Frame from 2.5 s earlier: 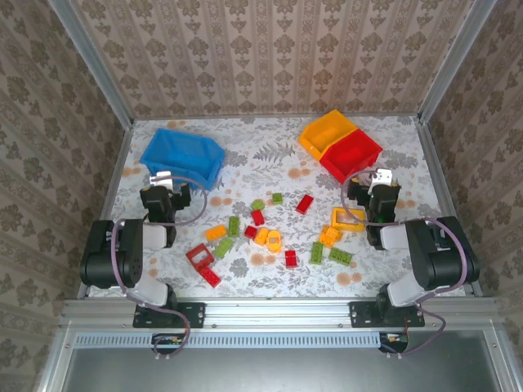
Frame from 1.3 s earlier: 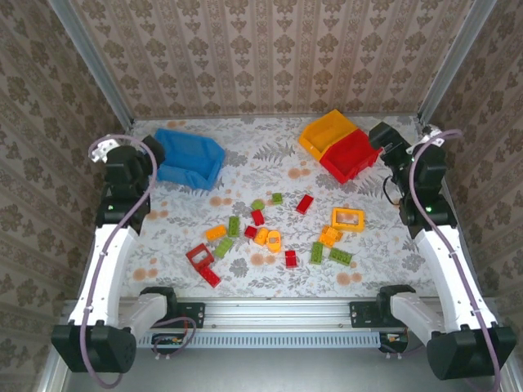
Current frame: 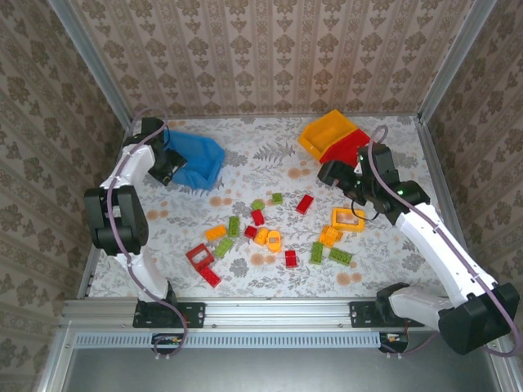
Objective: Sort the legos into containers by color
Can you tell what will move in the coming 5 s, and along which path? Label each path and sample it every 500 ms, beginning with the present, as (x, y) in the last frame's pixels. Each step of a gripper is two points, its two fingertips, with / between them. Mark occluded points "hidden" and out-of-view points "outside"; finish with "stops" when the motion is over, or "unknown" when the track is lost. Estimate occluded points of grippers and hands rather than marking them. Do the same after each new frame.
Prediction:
blue bin: (183, 158) (195, 162) (212, 165) (219, 167) (218, 169) (216, 172) (226, 163) (233, 162) stops
yellow bin: (328, 134) (328, 134) (328, 134) (320, 141) (285, 165) (273, 185) (278, 173) stops
red bin: (351, 155) (351, 155) (351, 155) (347, 159) (320, 172) (311, 186) (315, 174) stops
small rounded green brick: (257, 205) (257, 205) (257, 205) (257, 205) (257, 205) (253, 215) stops
small square green brick: (277, 198) (277, 198) (277, 198) (277, 198) (277, 199) (275, 213) stops
long red brick: (305, 204) (305, 204) (305, 204) (305, 204) (304, 207) (304, 220) stops
robot's left gripper: (171, 179)/(181, 167) (178, 175)/(182, 171) (193, 173)/(196, 172) (197, 174)/(200, 173) (196, 174)/(198, 173) (193, 176)/(196, 176) (205, 163)/(208, 163) (214, 165)/(217, 164) (208, 159)/(220, 157) (199, 160)/(213, 157) (208, 196)/(222, 194)
robot's right gripper: (323, 173)/(345, 186) (353, 162)/(372, 178) (358, 163)/(370, 174) (358, 167)/(364, 172) (332, 177)/(336, 177) (325, 193)/(329, 193) (330, 170)/(334, 170) (328, 172)/(332, 172) (325, 166)/(339, 166) (334, 153)/(350, 156) (319, 189)/(335, 191)

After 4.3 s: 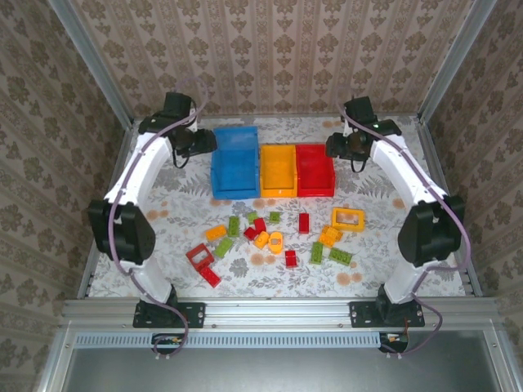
stepped orange brick: (332, 233) (332, 233) (332, 233) (332, 233) (332, 233) (332, 234) (330, 228) (318, 195) (313, 182) (315, 180) (317, 179)
robot's left gripper: (199, 150)/(212, 147) (204, 187)/(218, 184) (232, 204)/(246, 204) (249, 203)/(262, 205) (252, 202)/(265, 204) (252, 202)/(266, 204) (252, 202)/(265, 204) (252, 197)/(265, 199) (255, 192)/(268, 194) (242, 199)/(256, 200) (191, 252)/(206, 245)
robot's right gripper: (331, 151)/(347, 153) (324, 174)/(340, 176) (323, 214)/(341, 218) (328, 229)/(352, 244) (323, 228)/(344, 242) (324, 229)/(343, 242) (322, 229)/(337, 239) (313, 192)/(329, 200) (308, 173)/(325, 182) (307, 166)/(326, 175) (252, 224)/(269, 218)

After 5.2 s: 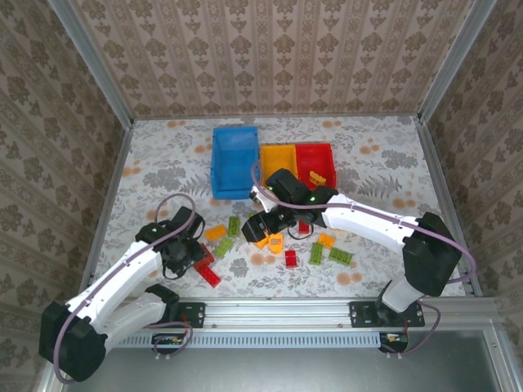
red window frame brick: (199, 256) (200, 256) (198, 244) (202, 211) (226, 168) (240, 155) (244, 158) hidden (239, 158) stops
long green brick: (340, 256) (340, 256) (340, 256) (340, 256) (340, 256) (340, 256) (340, 256) (340, 256) (340, 256) (339, 257) (333, 234)
robot's left gripper: (186, 265)/(198, 257) (189, 263)/(195, 258) (190, 260)/(192, 259) (190, 205)/(192, 204) (218, 160)/(219, 160) (232, 156)/(233, 156) (233, 161)/(239, 160) (235, 157)/(248, 157) (275, 206)/(287, 211) stops
robot's right gripper: (244, 235)/(259, 227) (236, 240)/(249, 231) (233, 239)/(246, 230) (241, 199)/(257, 192) (255, 179)/(274, 177) (256, 172)/(275, 170) (289, 187)/(309, 189) (329, 231)/(353, 243) (340, 244)/(349, 268) (342, 246)/(343, 270) (345, 248)/(345, 257)

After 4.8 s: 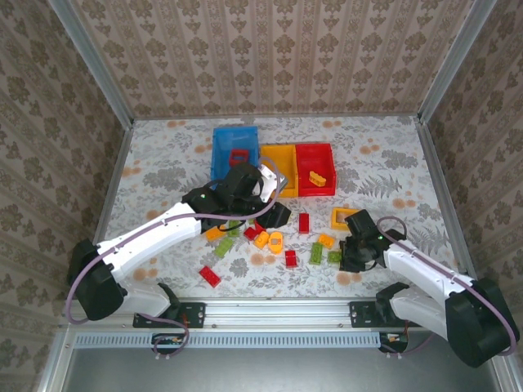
flat red brick: (209, 276) (209, 276) (209, 276) (209, 276) (209, 276) (211, 273) (215, 269) (215, 268) (221, 238) (234, 188) (239, 178)
long green brick: (338, 257) (325, 200) (290, 187) hidden hidden hidden (277, 174) stops
robot's left gripper: (279, 207)/(289, 214) (260, 188)/(272, 192) (228, 186)/(242, 186) (219, 211)/(233, 210) (189, 268)/(208, 256) (202, 287)/(217, 272) (206, 276)/(219, 262) (210, 276)/(220, 262) (214, 247)/(221, 241) (228, 177)/(236, 174) (235, 180)/(244, 178)
robot's right gripper: (340, 253)/(340, 264) (325, 194)/(330, 203) (271, 174)/(279, 176) (269, 178)/(285, 182) (253, 193)/(271, 191) (244, 235)/(259, 226) (244, 238)/(258, 229) (241, 243)/(254, 234) (252, 222)/(267, 215) (276, 181)/(293, 181) (309, 179)/(327, 186)

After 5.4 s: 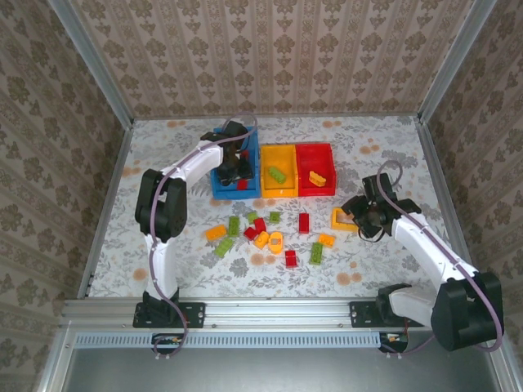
orange window frame brick: (348, 219) (348, 219) (348, 219) (348, 219) (348, 219) (343, 209) (331, 188) (319, 166) (312, 154) stops
robot's left gripper: (233, 182)/(246, 179) (228, 177)/(242, 173) (251, 187)/(266, 188) (258, 187)/(272, 189) (260, 186)/(274, 188) (261, 186)/(275, 188) (261, 167)/(276, 169) (261, 161)/(277, 164) (261, 164)/(276, 166) (260, 167)/(275, 170) (258, 169)/(273, 171)
robot's right gripper: (347, 210)/(359, 225) (353, 217)/(367, 227) (351, 213)/(362, 225) (351, 215)/(355, 231) (349, 222)/(351, 235) (352, 218)/(354, 221) (335, 156)/(338, 158) (322, 146)/(325, 147) (317, 148)/(322, 149) (312, 153)/(326, 154) (317, 144)/(333, 147)

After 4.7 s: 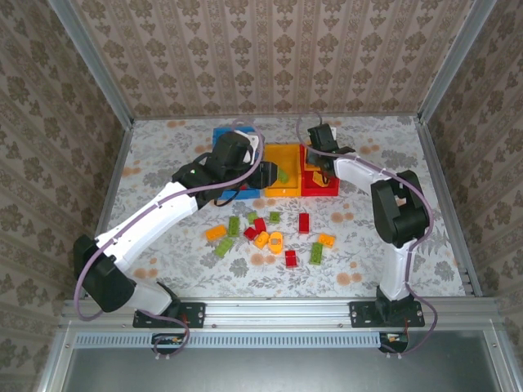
medium red brick: (260, 225) (260, 225) (260, 225) (260, 225) (260, 225) (260, 225) (261, 225) (257, 217) (240, 183) (235, 184) (229, 184)
robot's left gripper: (259, 169)/(274, 171) (252, 174)/(267, 175) (230, 206)/(246, 205) (248, 221)/(264, 218) (250, 225)/(264, 223) (254, 224)/(266, 222) (253, 224)/(267, 223) (256, 224)/(264, 223) (233, 174)/(241, 173) (231, 175)/(238, 176) (226, 178)/(241, 179)
robot's right gripper: (314, 153)/(328, 154) (322, 141)/(339, 144) (303, 168)/(321, 168) (283, 213)/(300, 210) (283, 214)/(300, 211) (284, 216)/(301, 213) (283, 214)/(300, 212) (283, 214)/(300, 212) (282, 205)/(299, 202) (282, 196)/(302, 192) (297, 212)/(319, 211)

